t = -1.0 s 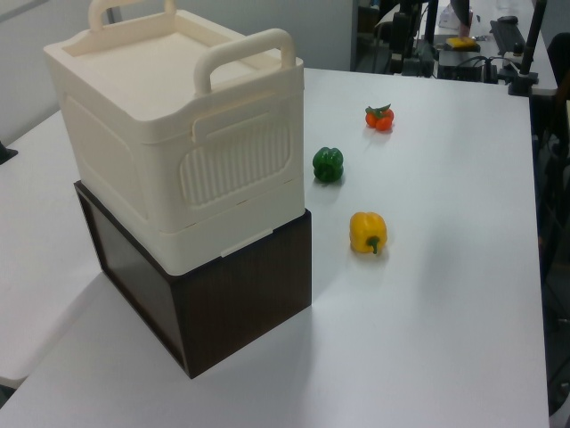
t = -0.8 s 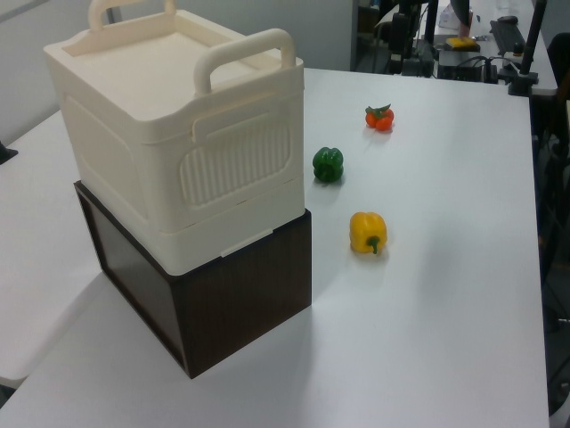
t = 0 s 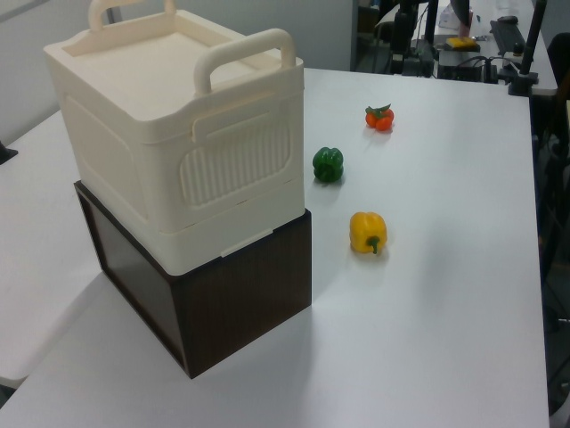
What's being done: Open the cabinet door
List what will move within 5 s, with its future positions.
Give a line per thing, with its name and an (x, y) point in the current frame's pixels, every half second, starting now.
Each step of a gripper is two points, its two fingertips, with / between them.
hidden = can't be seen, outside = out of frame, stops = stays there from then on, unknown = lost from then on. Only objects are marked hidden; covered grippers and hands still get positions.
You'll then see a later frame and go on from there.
gripper: (402, 59)/(396, 74) (389, 68)/(403, 81) (362, 86)/(381, 98) (326, 108)/(339, 117) (298, 111)/(305, 118) (290, 111)/(296, 116) (290, 112)/(296, 117) (290, 113)/(296, 119) (288, 121)/(295, 126) stops

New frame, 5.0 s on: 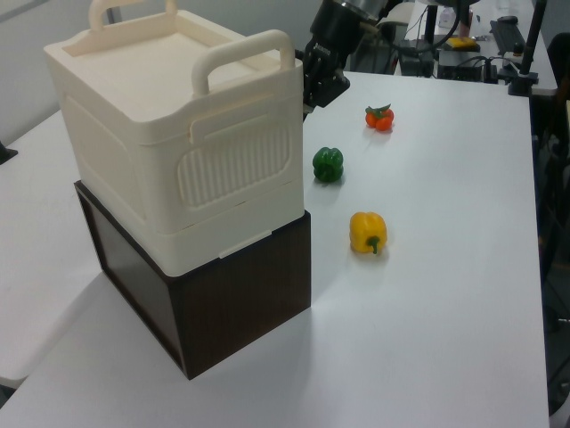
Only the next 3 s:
cream plastic cabinet door: hidden (259, 106) (269, 99) (275, 89) (274, 79) (269, 74) (266, 72)
gripper: (289, 122)/(293, 125) (307, 114)/(311, 117) (325, 102)/(329, 104) (340, 77)/(345, 81) (343, 51)/(346, 57) (371, 31)/(374, 40) (444, 15)/(452, 19)

